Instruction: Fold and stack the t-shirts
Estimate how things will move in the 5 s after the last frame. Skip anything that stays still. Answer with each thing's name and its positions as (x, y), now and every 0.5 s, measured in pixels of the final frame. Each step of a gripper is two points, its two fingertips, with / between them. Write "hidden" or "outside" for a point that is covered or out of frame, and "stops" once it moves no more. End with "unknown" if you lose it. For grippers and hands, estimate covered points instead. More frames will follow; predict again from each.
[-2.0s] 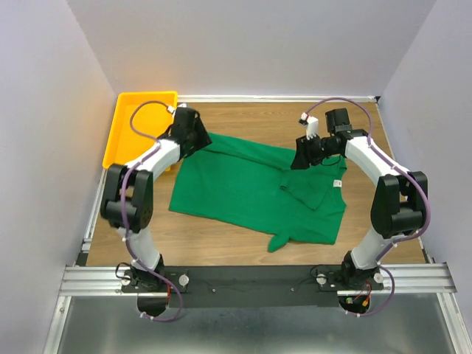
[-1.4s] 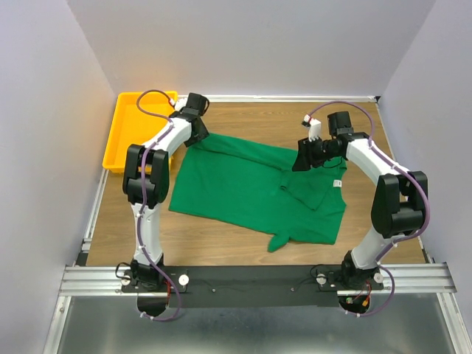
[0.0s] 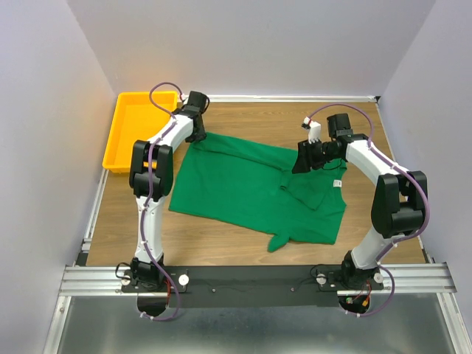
robot's left gripper: (193, 141)/(198, 140) (196, 140)/(196, 140) (195, 143)/(195, 143) (190, 141)/(190, 141) (152, 120)/(169, 116) (154, 142)/(171, 137) (156, 141)/(173, 136) (175, 145)/(189, 142) (190, 141)/(202, 140) (210, 142)/(221, 143) (217, 158)/(224, 158)
robot's right gripper: (293, 171)/(300, 169) (293, 171)/(300, 169) (293, 171)/(300, 169) (284, 170)/(290, 166) (235, 152)/(243, 144) (233, 156)/(240, 150) (229, 170)/(235, 163) (229, 173)/(235, 164) (230, 177)/(235, 169) (229, 181)/(234, 172) (231, 184)/(236, 175)

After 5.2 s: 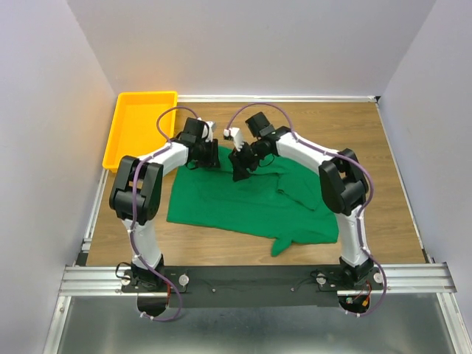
green t-shirt: (257, 194) (257, 194) (256, 194) (255, 190) (252, 183) (252, 183) (252, 183) (252, 183) (252, 183) (253, 183) (258, 180)
robot's left gripper: (212, 166)/(220, 166) (205, 144)/(212, 144) (209, 150)/(212, 149) (207, 143)/(208, 142) (205, 134)/(206, 133) (204, 134)/(206, 133) (205, 134)/(207, 133) (206, 134)/(207, 134) (206, 134)/(207, 134) (206, 134)/(207, 134) (210, 131)/(211, 131)
robot's right gripper: (234, 180)/(239, 171) (286, 152)/(294, 149) (302, 160)/(307, 160) (301, 154)/(307, 154) (313, 148)/(319, 148) (320, 165)/(321, 165) (328, 164)/(334, 165) (334, 152)/(340, 154) (332, 157)/(335, 159) (339, 160)/(339, 160) (342, 160)/(342, 160)

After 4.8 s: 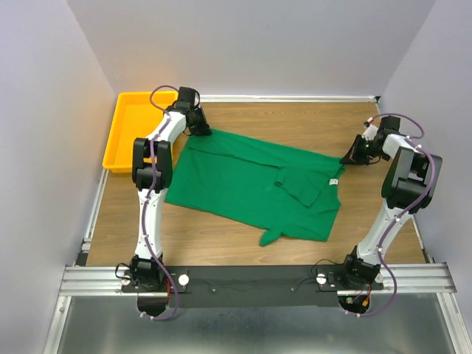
green t-shirt: (255, 183) (263, 176) (271, 172) (271, 172) (271, 172) (270, 172) (268, 169) (264, 162) stops
robot's left gripper: (208, 133)/(209, 133) (213, 130)/(214, 129) (205, 99)/(214, 96) (137, 115)/(155, 111) (167, 179)/(178, 173) (172, 179)/(183, 173) (173, 177)/(184, 172) (174, 176)/(184, 171) stops
robot's right gripper: (341, 162)/(341, 162) (345, 148)/(345, 148) (348, 133)/(359, 136) (294, 183)/(298, 165) (301, 223)/(299, 205) (312, 222)/(312, 218) (298, 174)/(298, 174) (301, 168)/(308, 159) (304, 192)/(310, 186) (308, 192)/(308, 191) (327, 168)/(327, 168)

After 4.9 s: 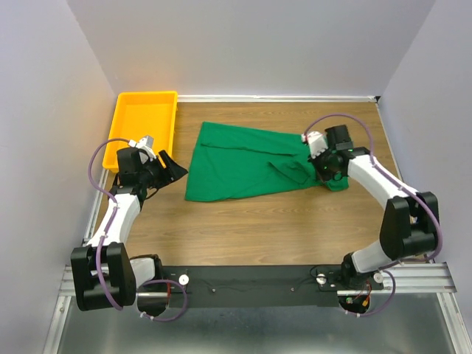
robot's left gripper: (177, 175)/(187, 171) (178, 176)/(188, 171) (178, 177)/(188, 172) (179, 181)/(189, 176) (179, 180)/(189, 176) (179, 180)/(189, 176) (179, 181)/(190, 176) (180, 181)/(190, 176) (180, 181)/(190, 176) (180, 182)/(190, 177) (183, 185)/(193, 180)
robot's right gripper: (318, 177)/(318, 177) (325, 163)/(345, 154) (302, 180)/(306, 173) (299, 185)/(302, 177) (300, 184)/(303, 179) (301, 182)/(301, 182) (302, 179)/(302, 178) (301, 181)/(302, 179) (301, 181)/(301, 181) (302, 180)/(302, 180) (307, 185)/(307, 185)

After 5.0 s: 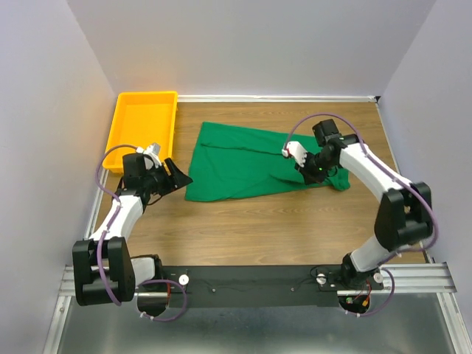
green t-shirt: (263, 161) (265, 169) (270, 177) (271, 178) (271, 178) (271, 178) (271, 178) (272, 178) (272, 178) (275, 170) (279, 159)
robot's left gripper: (182, 184)/(192, 180) (184, 201)/(194, 194) (179, 209)/(189, 199) (175, 195)/(183, 188) (183, 191)/(183, 191) (181, 176)/(181, 176) (182, 179)/(182, 179) (182, 177)/(182, 177) (184, 175)/(184, 175) (185, 175)/(185, 175) (189, 165)/(189, 165)
robot's right gripper: (306, 184)/(306, 184) (309, 223)/(309, 223) (311, 238)/(311, 238) (315, 238)/(315, 238) (320, 232)/(320, 232) (323, 230)/(323, 230) (316, 248)/(313, 243) (331, 188)/(340, 183) (342, 157)/(354, 163) (348, 140)/(348, 140) (343, 122)/(359, 124)

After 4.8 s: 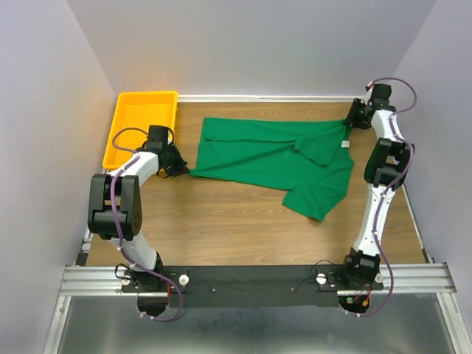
robot's left gripper: (189, 170)/(189, 170) (189, 168)/(189, 168) (188, 173)/(188, 173) (189, 180)/(189, 180) stops
robot's right gripper: (343, 124)/(352, 126) (337, 157)/(349, 149) (317, 231)/(315, 214) (317, 230)/(316, 216) (315, 234)/(313, 224) (325, 220)/(326, 216) (322, 220)/(322, 219) (336, 219)/(337, 213) (336, 232)/(335, 227) (332, 232)/(330, 227) (333, 230)/(330, 223)

